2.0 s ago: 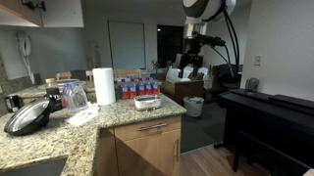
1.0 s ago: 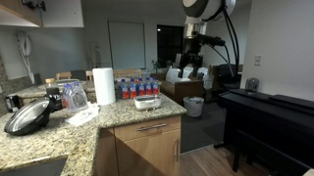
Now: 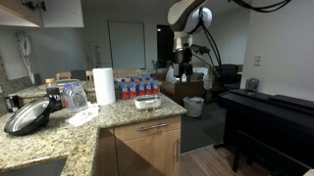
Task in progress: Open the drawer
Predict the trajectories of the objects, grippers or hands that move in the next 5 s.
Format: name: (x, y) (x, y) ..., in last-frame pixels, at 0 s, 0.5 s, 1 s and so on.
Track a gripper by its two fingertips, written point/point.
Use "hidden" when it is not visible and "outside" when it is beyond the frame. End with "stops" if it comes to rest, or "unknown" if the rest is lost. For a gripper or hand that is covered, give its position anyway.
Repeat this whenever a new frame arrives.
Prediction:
gripper: (188, 84)/(180, 86) (180, 101)/(174, 107) (179, 105)/(173, 112) (178, 105)/(173, 112) (179, 111)/(177, 120) (178, 118)/(180, 130) (165, 128)/(170, 141) (161, 136)/(167, 151) (160, 131)/(166, 145) (161, 137)/(169, 150) (160, 137)/(169, 150)

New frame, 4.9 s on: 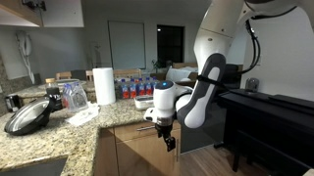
gripper: (160, 137)/(169, 150) (158, 135)/(168, 148) (160, 134)/(173, 146) (157, 129)/(169, 140) (141, 113)/(151, 125) (147, 111)/(152, 126) (152, 108)/(151, 124) (153, 108)/(151, 122) (162, 115)/(162, 129) (159, 123)/(161, 137) (153, 122)/(157, 135)

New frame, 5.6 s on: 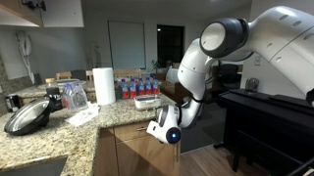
gripper: (153, 124)/(158, 136) (153, 125)/(155, 131) (153, 125)/(154, 128) stops

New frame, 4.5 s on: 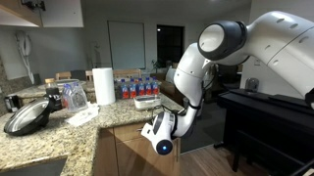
gripper: (153, 125)/(153, 127) (153, 125)/(153, 127) (153, 125)/(153, 127) (153, 125)/(153, 127) (153, 125)/(154, 127) (150, 127)/(153, 135) (145, 138)/(149, 152) (141, 136)/(144, 150) (143, 127)/(145, 141) (147, 121)/(149, 134) (154, 123)/(157, 136)

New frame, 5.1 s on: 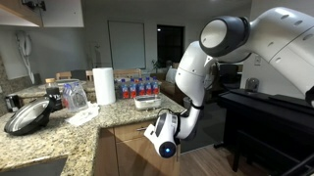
gripper: (155, 124)/(157, 137) (154, 126)/(156, 138) (152, 125)/(153, 136) (151, 125)/(152, 130) (151, 125)/(152, 127) (151, 125)/(152, 127) (152, 126)/(152, 127) (152, 126)/(152, 128) (152, 126)/(152, 128) (152, 127)/(152, 128) (153, 128)/(153, 130)

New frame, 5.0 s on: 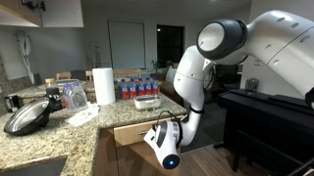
wooden drawer with metal handle: (150, 132) (152, 136) (154, 139) (156, 143) (157, 144) (159, 147) stops
gripper: (153, 128)/(153, 130) (157, 136)/(157, 137) (160, 141)/(160, 142) (163, 146)/(163, 148) (165, 149)/(165, 151) (160, 156)/(161, 164) (158, 162)/outside outside (139, 170)/outside (129, 160)/outside (128, 142)/(127, 167)

